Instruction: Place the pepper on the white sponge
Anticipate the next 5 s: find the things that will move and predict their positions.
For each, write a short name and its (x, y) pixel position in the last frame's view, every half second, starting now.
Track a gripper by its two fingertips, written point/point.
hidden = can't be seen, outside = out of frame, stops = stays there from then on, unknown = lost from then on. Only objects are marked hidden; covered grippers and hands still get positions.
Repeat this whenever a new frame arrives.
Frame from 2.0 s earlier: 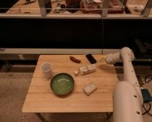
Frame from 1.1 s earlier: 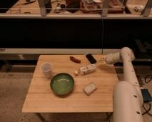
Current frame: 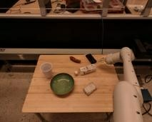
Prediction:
robot's right gripper: (97, 64)/(97, 62) (97, 63)/(97, 62) (95, 55)/(95, 53) (92, 51)/(92, 49) (89, 54)/(90, 53) (84, 61)/(85, 56) (81, 65)/(84, 53) (78, 65)/(82, 53) (77, 65)/(81, 54) (75, 65)/(79, 54) (74, 65)/(79, 55)

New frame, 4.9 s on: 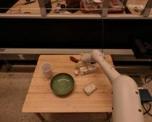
dark red pepper: (75, 60) (75, 60) (73, 60) (73, 59) (75, 57) (80, 60) (87, 67) (93, 74) (95, 80) (93, 82) (92, 84)
robot's right gripper: (74, 65)/(78, 55) (74, 66)/(78, 57) (74, 63)/(76, 60) (75, 62)/(76, 60) (76, 59)/(77, 57) (88, 62)/(88, 59) (99, 68)/(98, 65) (98, 75)/(96, 71) (98, 80)/(96, 77) (96, 82)/(94, 79) (95, 84)/(93, 81)

